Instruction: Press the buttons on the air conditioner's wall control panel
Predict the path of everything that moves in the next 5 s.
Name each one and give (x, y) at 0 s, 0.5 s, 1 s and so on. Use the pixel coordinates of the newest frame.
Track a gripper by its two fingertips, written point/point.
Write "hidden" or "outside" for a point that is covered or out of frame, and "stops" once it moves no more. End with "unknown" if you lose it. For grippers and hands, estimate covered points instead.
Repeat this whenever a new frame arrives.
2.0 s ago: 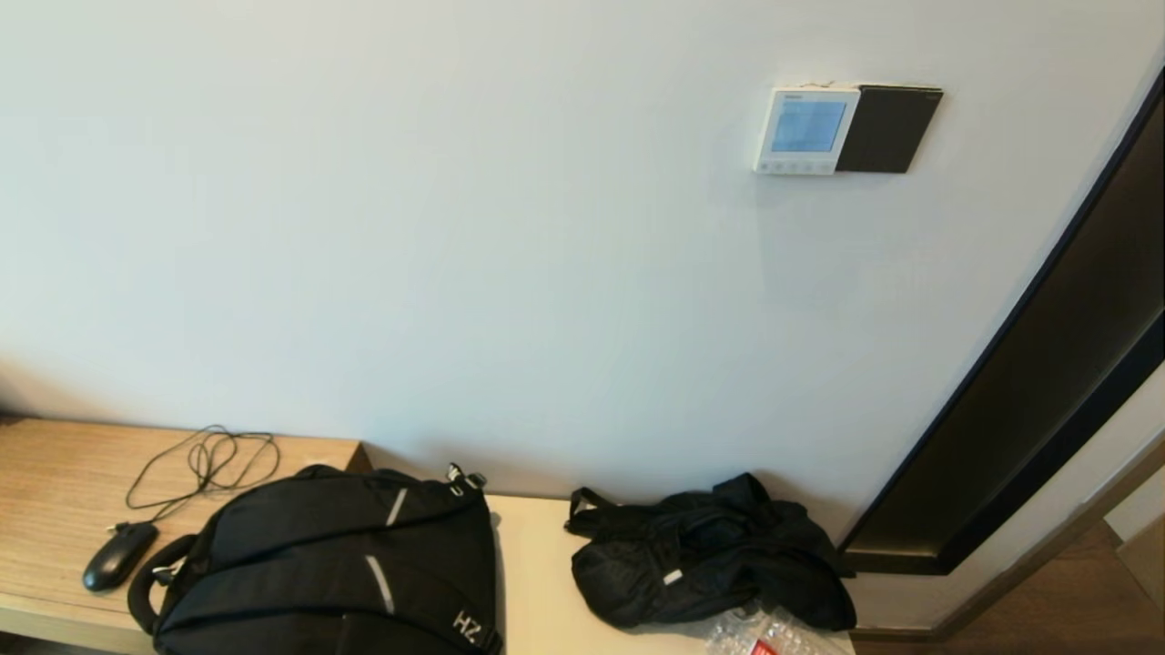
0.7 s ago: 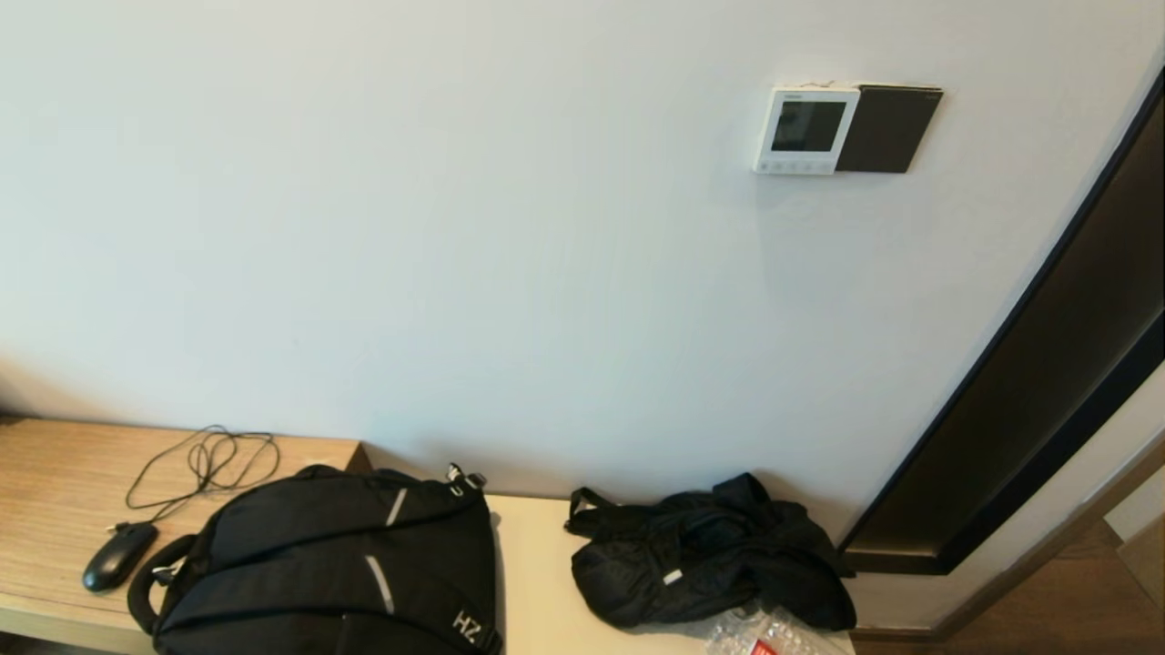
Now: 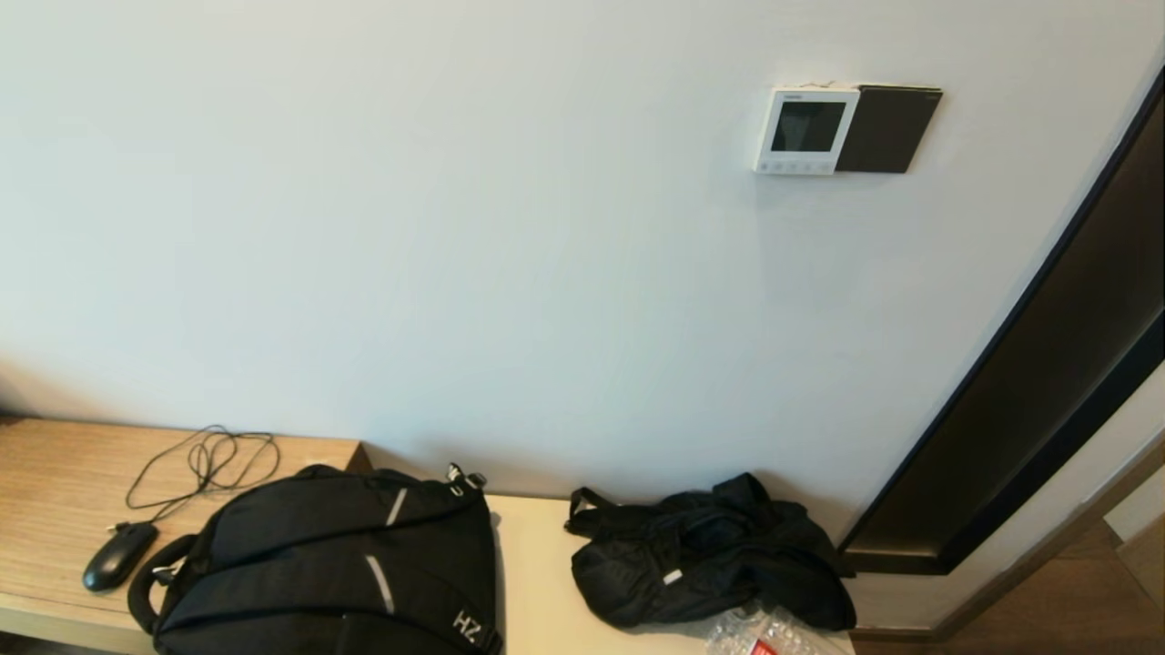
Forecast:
robot's right gripper: outside (1146, 277)/(1151, 276) (965, 186)/(969, 186) (880, 173)/(883, 173) (855, 164)/(859, 164) (838, 158)/(842, 158) (826, 156)/(829, 156) stops

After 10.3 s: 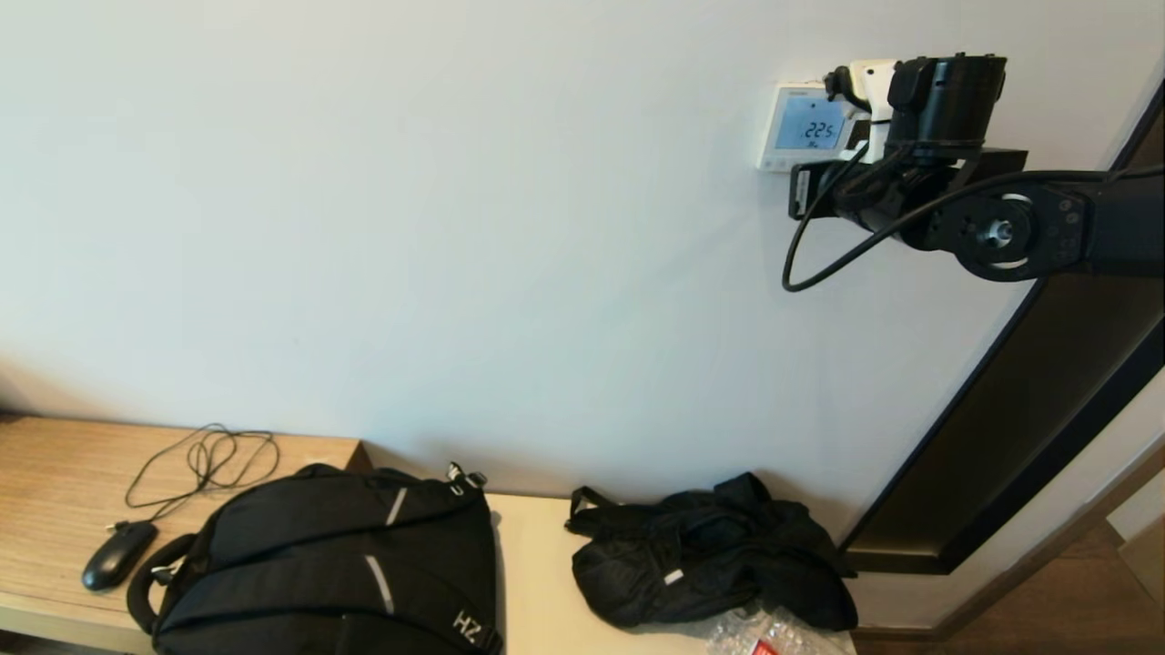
robot's right gripper: (812, 165)/(815, 165) (807, 166)/(810, 166) (816, 169)/(819, 169) (872, 157)/(876, 156) (974, 175)/(978, 175) (1047, 257)/(1052, 257) (1096, 429)/(1100, 429) (1128, 579)/(1133, 578) outside outside outside

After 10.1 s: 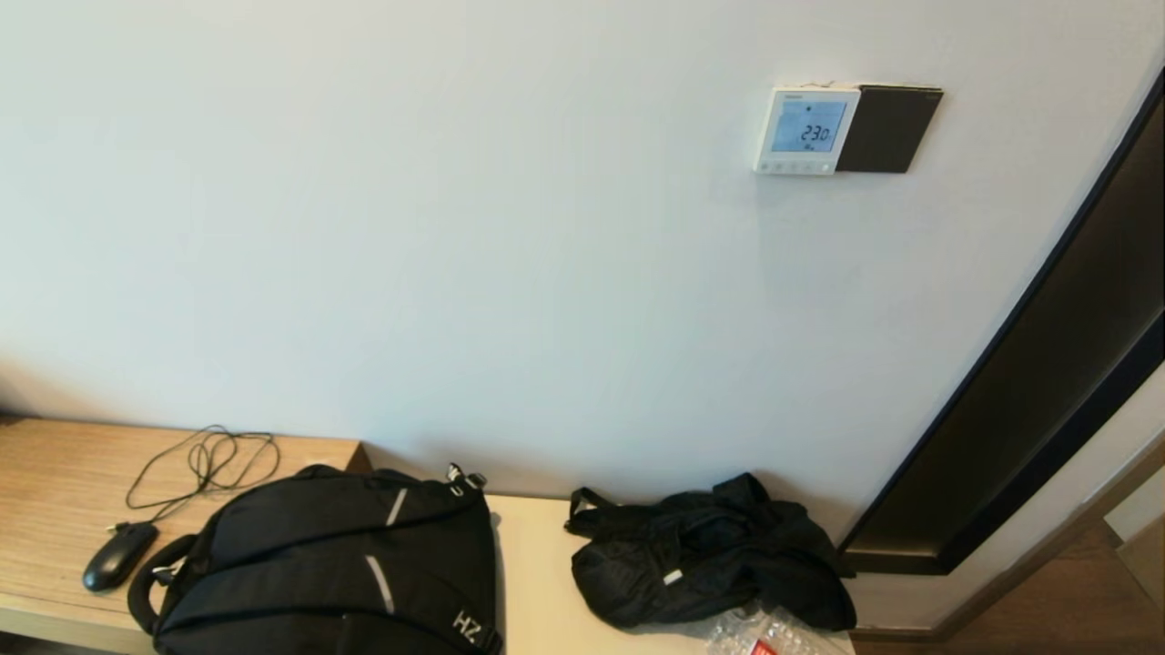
robot's right gripper: outside outside outside (1095, 203)/(1099, 204) (965, 158)/(968, 158) (891, 150)/(894, 150) (864, 161)/(867, 161) (848, 161)/(851, 161) (841, 162)/(845, 161) (828, 162)/(831, 162) (829, 161)/(832, 161)

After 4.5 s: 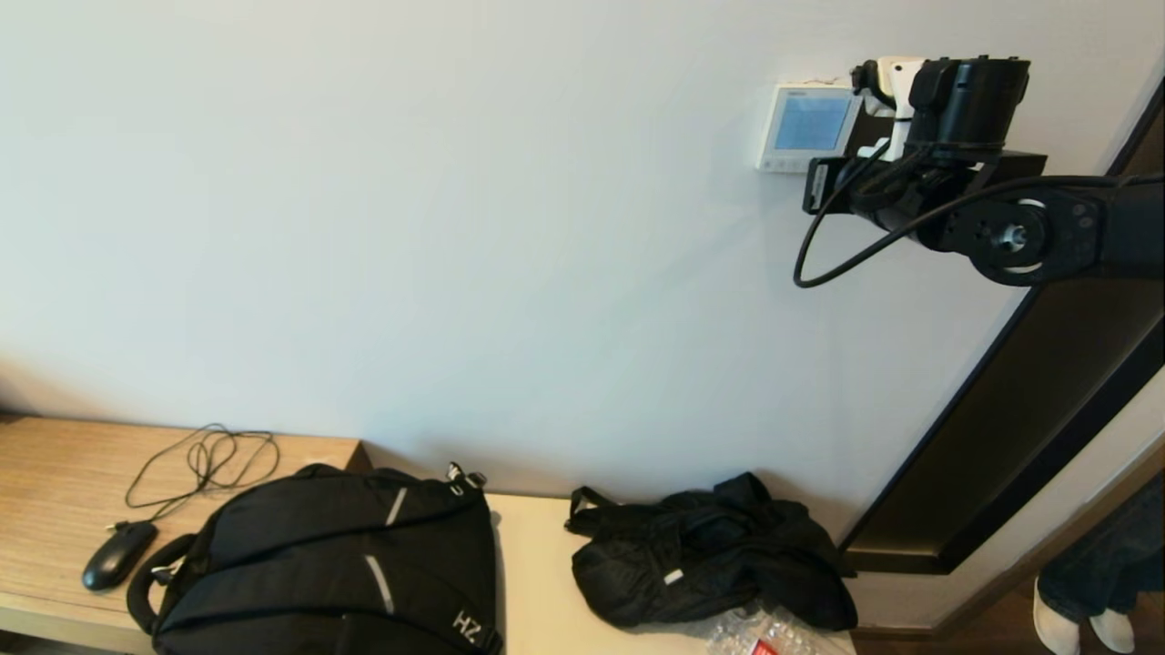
robot's right gripper: (827, 163)/(830, 163) (830, 161)/(834, 161) (859, 148)/(862, 148) (972, 166)/(976, 166) outside outside (1141, 652)/(1144, 650) outside outside outside outside

